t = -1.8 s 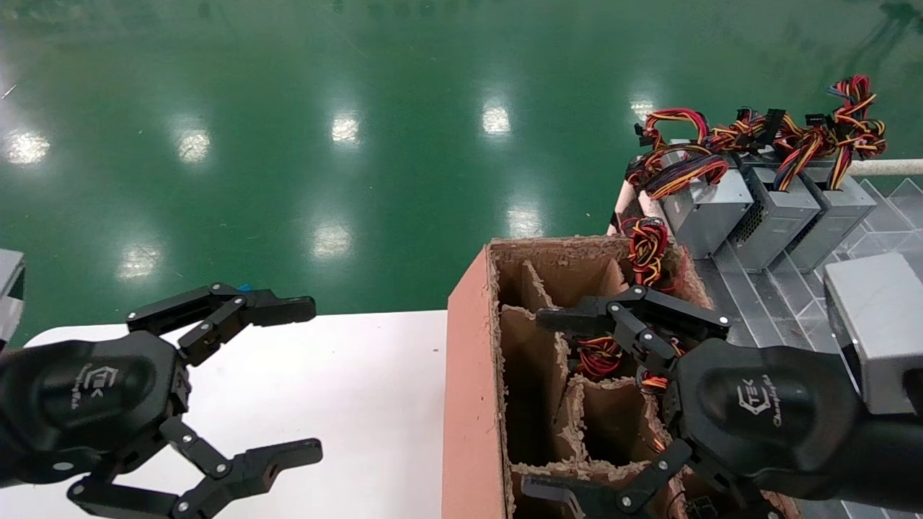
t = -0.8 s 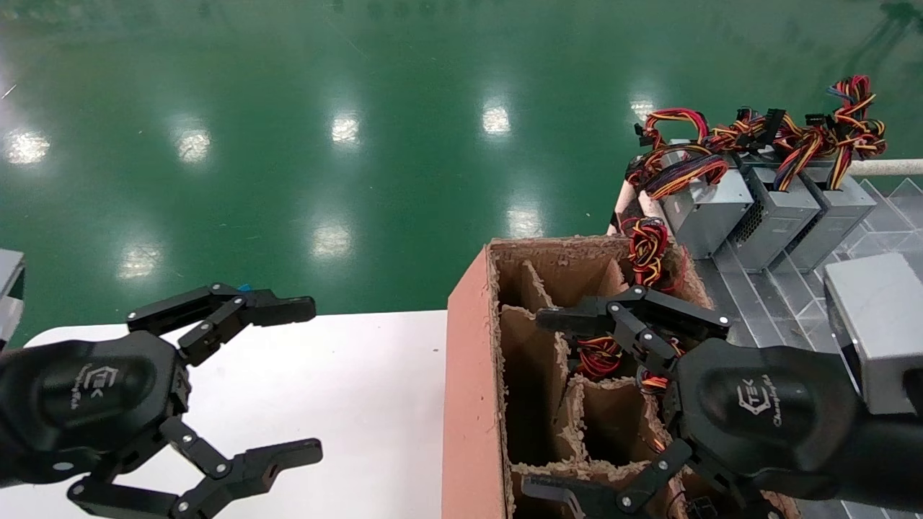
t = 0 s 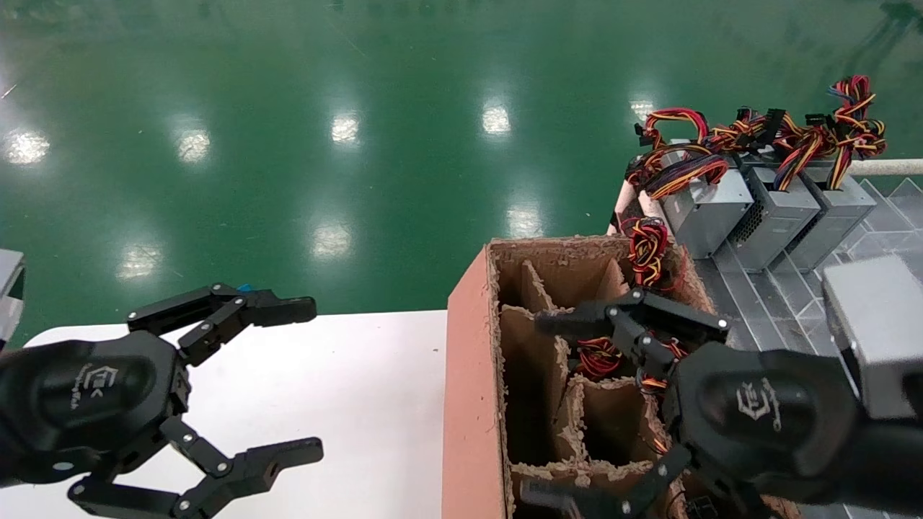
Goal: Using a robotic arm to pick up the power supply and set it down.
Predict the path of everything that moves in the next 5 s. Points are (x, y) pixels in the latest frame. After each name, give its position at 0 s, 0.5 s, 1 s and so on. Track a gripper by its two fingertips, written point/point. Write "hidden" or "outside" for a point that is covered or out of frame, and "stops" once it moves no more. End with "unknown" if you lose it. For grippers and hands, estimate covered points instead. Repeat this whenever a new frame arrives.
grey power supply with colored cables: (681, 417) (681, 417) (682, 420) (683, 424) (684, 428) (686, 424) (688, 420) (719, 345) (758, 254) (769, 236) (773, 237)
left gripper: (314, 308)/(322, 448) (325, 316)/(333, 432) (330, 331)/(336, 413) (336, 345)/(340, 394) (342, 360)/(343, 375) stops
right gripper: (537, 323)/(521, 492) (632, 316)/(626, 435) (636, 341)/(634, 428) (640, 367)/(641, 421) (645, 392)/(649, 414) (645, 368)/(649, 386) (646, 343)/(649, 358) (711, 202)/(718, 219) (845, 60)/(853, 80) (865, 69)/(871, 87) (852, 115)/(856, 132)

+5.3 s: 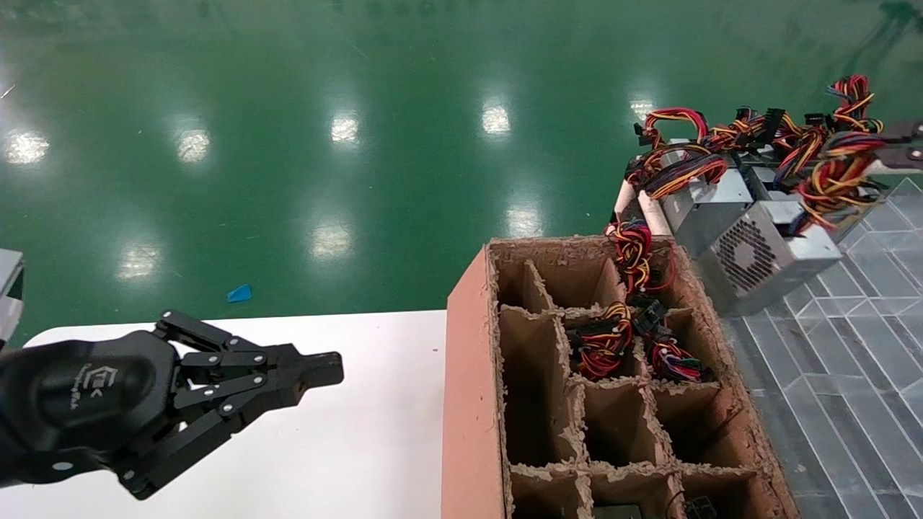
grey power supply with colored cables: (776, 238) (765, 224) (741, 222) (717, 225) stops
left gripper: (342, 360)/(343, 375) (342, 360)/(343, 375) (342, 360)/(343, 375) (342, 360)/(343, 375) (342, 360)/(343, 375) (342, 360)/(343, 375) (342, 360)/(343, 375) (342, 359)/(344, 376) (342, 357)/(344, 378) (341, 350)/(345, 385) (333, 329)/(339, 414)
right gripper: (844, 143)/(847, 159) (810, 112)/(812, 127) (766, 111)/(766, 124) (723, 127)/(722, 138) (716, 128)/(715, 146) (723, 116)/(716, 167) (706, 125)/(705, 209) (672, 150)/(671, 255) (613, 195)/(604, 310) (562, 245)/(545, 372) (541, 304)/(524, 459)

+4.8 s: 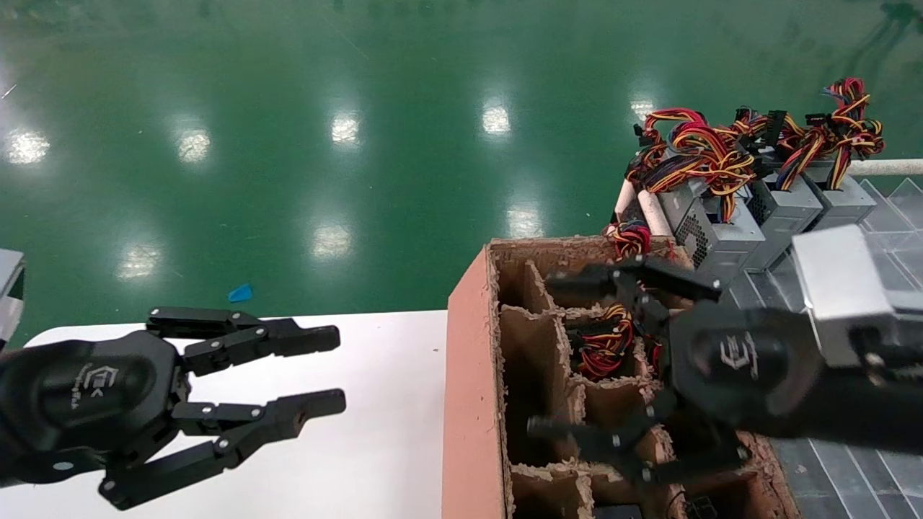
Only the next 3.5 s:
left gripper: (339, 337)/(345, 401) (323, 316)/(332, 434) (314, 307)/(320, 450) stops
right gripper: (547, 285)/(528, 427) (534, 333)/(518, 507) (535, 324)/(521, 495) stops

